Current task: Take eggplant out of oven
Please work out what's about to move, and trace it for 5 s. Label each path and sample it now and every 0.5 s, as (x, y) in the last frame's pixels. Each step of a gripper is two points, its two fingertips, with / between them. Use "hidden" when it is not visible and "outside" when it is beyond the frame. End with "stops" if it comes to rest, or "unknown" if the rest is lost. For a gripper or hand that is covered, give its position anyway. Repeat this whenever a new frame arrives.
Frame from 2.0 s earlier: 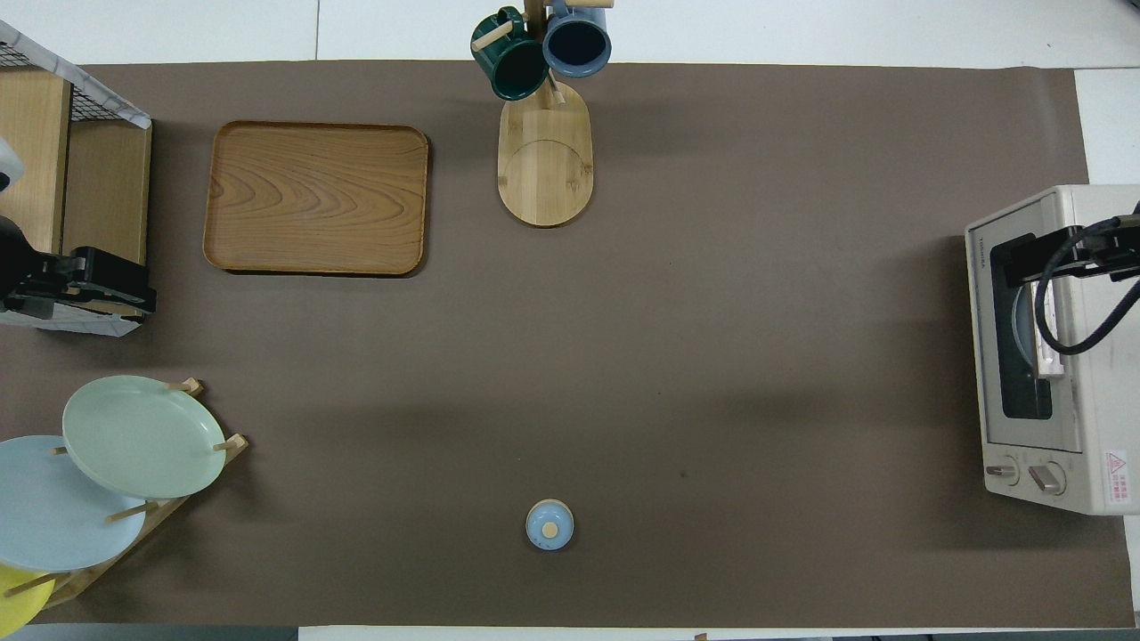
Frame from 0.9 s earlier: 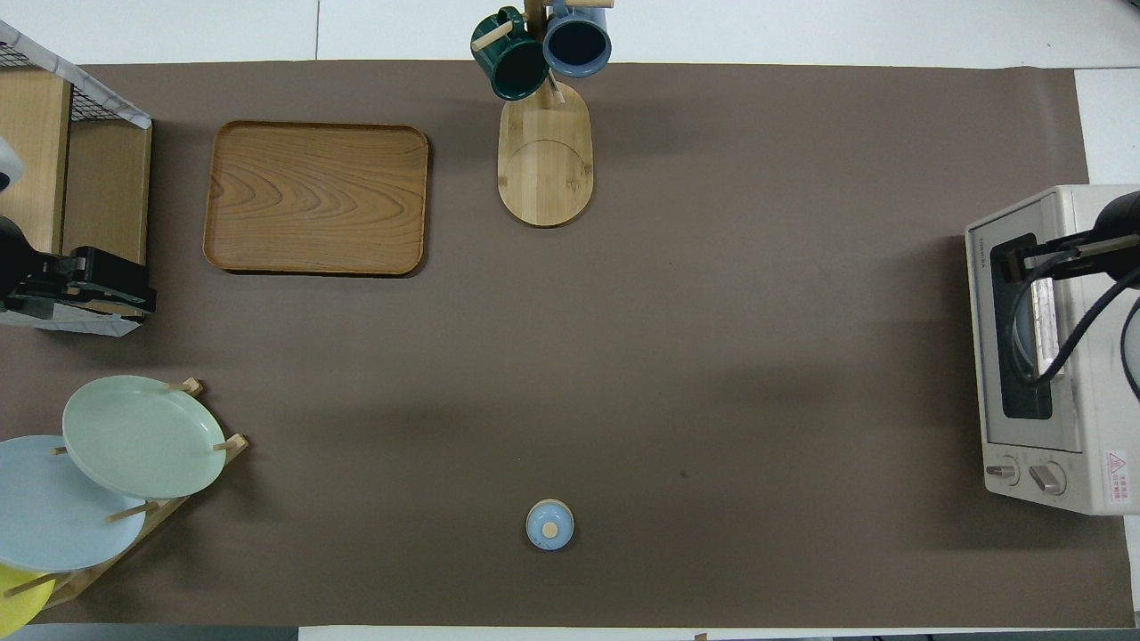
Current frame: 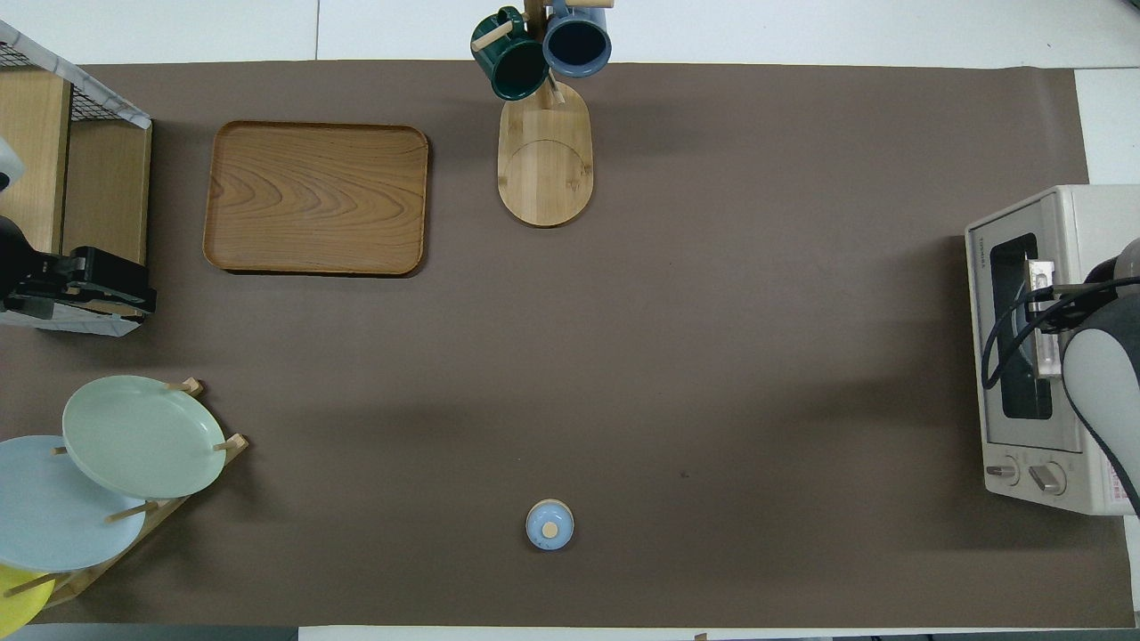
toaster oven door: (1022, 326) (1020, 326) (972, 328) (929, 333) stops
light blue plate: (1074, 324) (1074, 324) hidden hidden hidden hidden (1001, 319) (988, 320) (820, 327) (637, 335) (590, 336)
robot's right gripper: (1048, 323)/(1047, 323) (1036, 328)/(1035, 328) (945, 331)/(944, 331) (864, 327)/(863, 327) (845, 318)/(844, 318) (935, 322)/(902, 320) (945, 325)/(916, 324) (923, 330)/(921, 330) (752, 328)/(750, 328) (544, 348)/(543, 348) (532, 325)/(515, 325)

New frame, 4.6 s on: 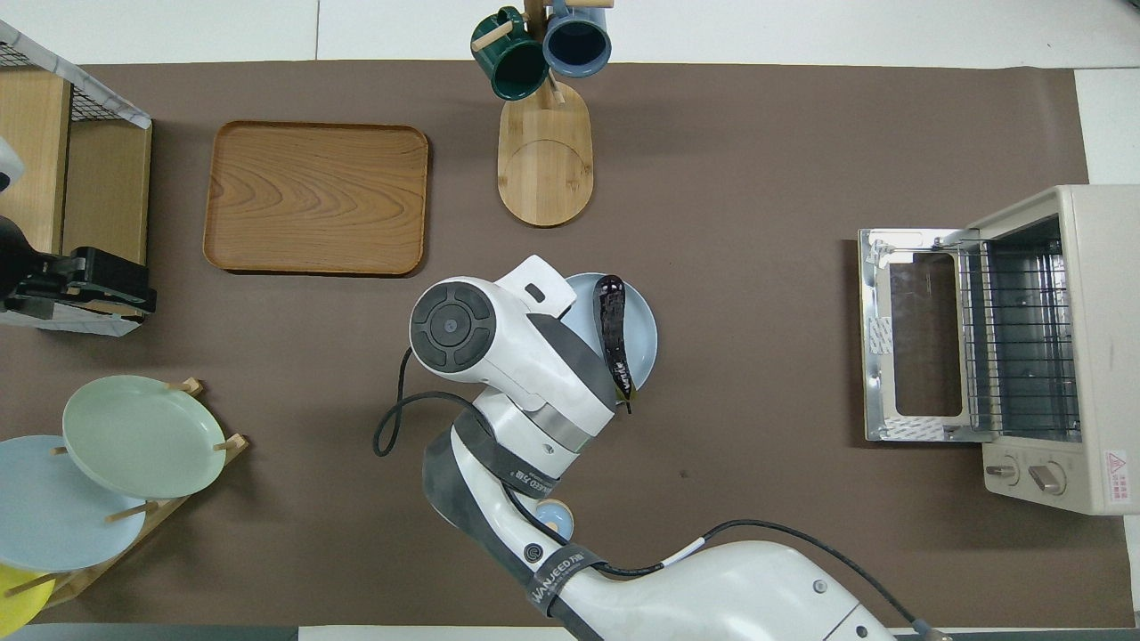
toaster oven door: (921, 335) (921, 335) (921, 335) (921, 335) (921, 335) (945, 331) (1001, 326) (1022, 326) stops
dark purple eggplant: (615, 338) (602, 337) (589, 336) (579, 335) (579, 335) (579, 335) (579, 335) (540, 313) (403, 242) (303, 214) (293, 198)
robot's left gripper: (140, 298)/(42, 305) (140, 298)/(42, 305) (160, 300)/(63, 304) (370, 315)/(282, 326) (541, 299)/(473, 321) (602, 321)/(542, 340) (602, 327)/(564, 340) (584, 320)/(567, 326) (424, 235)/(406, 242) (308, 212)/(290, 216) (304, 198)/(288, 200)
robot's right gripper: (528, 343)/(526, 343) (548, 321)/(520, 321) (751, 298)/(750, 298) (820, 350)/(819, 350) (852, 354)/(852, 354) (886, 340)/(885, 341) (1012, 332)/(1011, 333) (1093, 343)/(1090, 343) (1103, 325)/(1073, 330) (1112, 310)/(1017, 318) (1136, 313)/(1037, 320)

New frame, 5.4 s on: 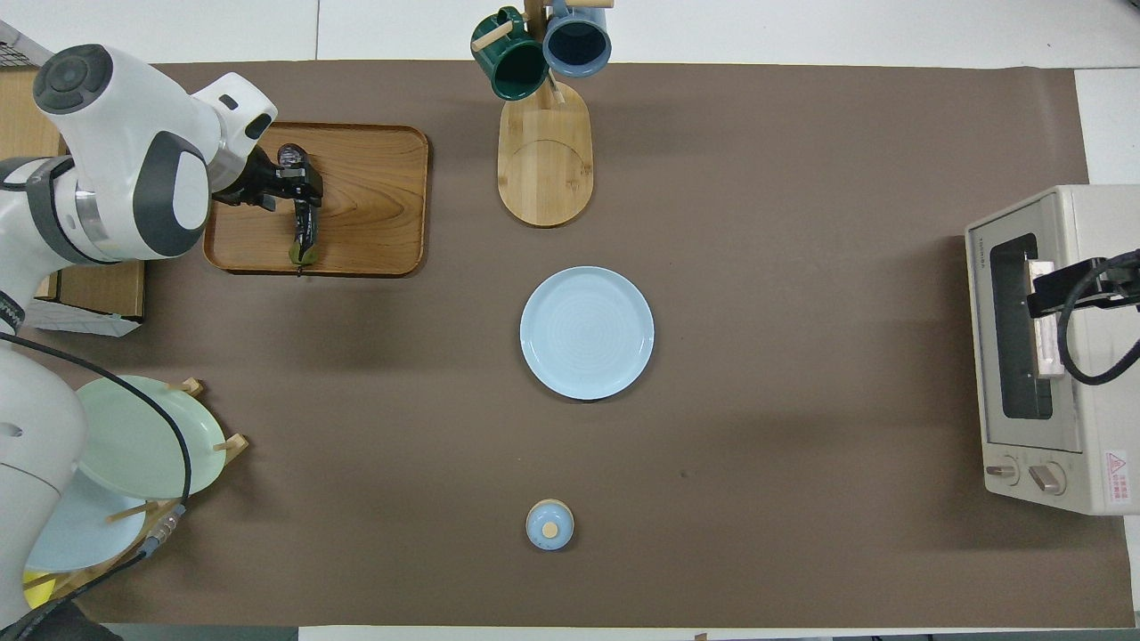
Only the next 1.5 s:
robot's left gripper: (310, 194)/(268, 198) (227, 192)/(154, 203) (109, 262)/(13, 275) (146, 315)/(55, 326)

